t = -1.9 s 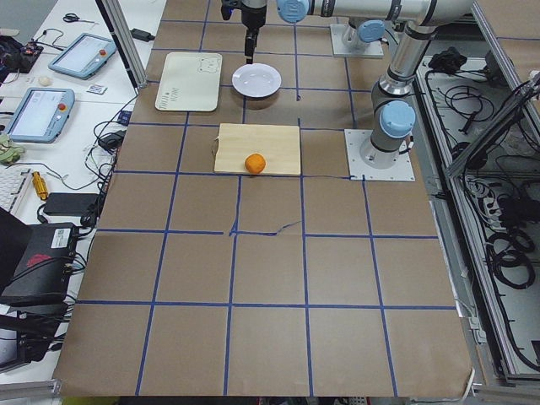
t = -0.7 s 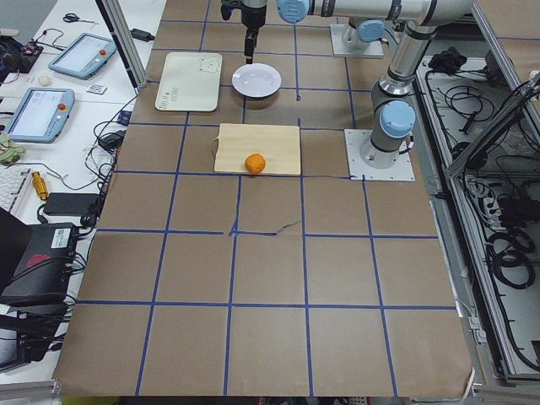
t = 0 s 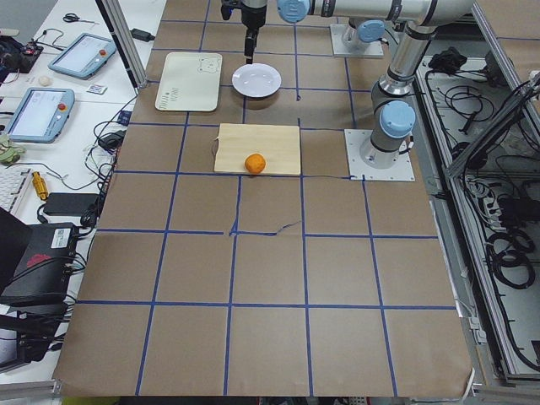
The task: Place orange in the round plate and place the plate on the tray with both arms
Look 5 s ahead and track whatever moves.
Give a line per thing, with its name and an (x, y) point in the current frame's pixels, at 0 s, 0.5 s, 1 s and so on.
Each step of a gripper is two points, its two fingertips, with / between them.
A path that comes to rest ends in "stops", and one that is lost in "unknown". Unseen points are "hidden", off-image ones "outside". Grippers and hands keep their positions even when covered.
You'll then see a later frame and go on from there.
orange: (255, 164) (255, 164) (255, 164) (255, 164) (255, 164) (255, 164) (253, 161) (249, 156) (245, 151) (245, 135) (251, 103)
robot's left gripper: (250, 64)/(254, 48) (249, 63)/(253, 48) (246, 77)/(249, 61) (246, 113)/(248, 96) (251, 146)/(249, 129) (258, 157)/(253, 140) (256, 165)/(251, 148) (255, 167)/(251, 153) (252, 166)/(249, 155) (237, 135)/(236, 124) (241, 95)/(243, 84)

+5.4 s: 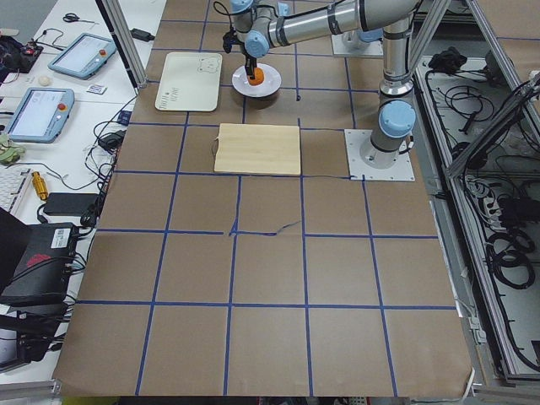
robot's left gripper: (253, 79)/(255, 69) (259, 81)/(260, 70) (250, 75)/(252, 59) (241, 73)/(243, 56) (244, 73)/(248, 56) (248, 68)/(252, 51) stops
robot's right gripper: outside outside outside outside (248, 26)/(250, 21) (263, 51)/(264, 47) (271, 59)/(272, 57) (269, 67)/(271, 65) (268, 71)/(270, 69) stops

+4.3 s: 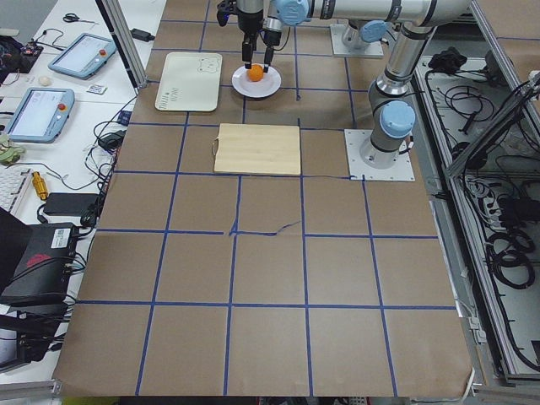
orange: (256, 73) (256, 73) (257, 73) (258, 73) (259, 78) (260, 82) (253, 79) (239, 74) (213, 67) (190, 74) (188, 81)
white round plate: (256, 80) (257, 80) (258, 80) (258, 80) (255, 79) (252, 78) (247, 73) (235, 66) (209, 59) (187, 65) (186, 73)
robot's right gripper: (266, 71)/(268, 69) (266, 74)/(268, 71) (266, 74)/(267, 73) (266, 73)/(266, 73) (262, 71)/(262, 70) (258, 66)/(258, 66) (255, 63)/(256, 63) (245, 54)/(246, 54) (216, 46)/(217, 47) (195, 53)/(196, 53) (195, 57)/(196, 57)

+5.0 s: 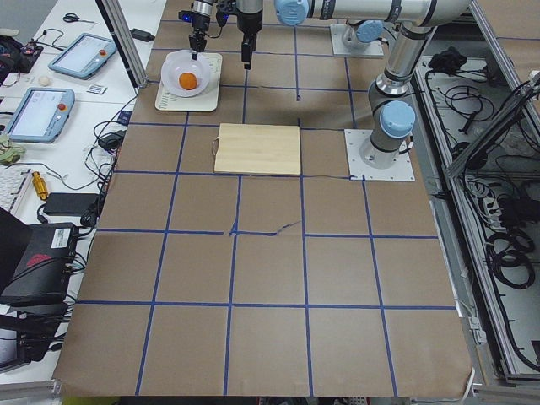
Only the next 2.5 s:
orange: (188, 81) (189, 77) (189, 72) stops
robot's right gripper: (195, 57)/(196, 57) (192, 47)/(197, 47) (195, 23)/(202, 19) (214, 2)/outside outside outside

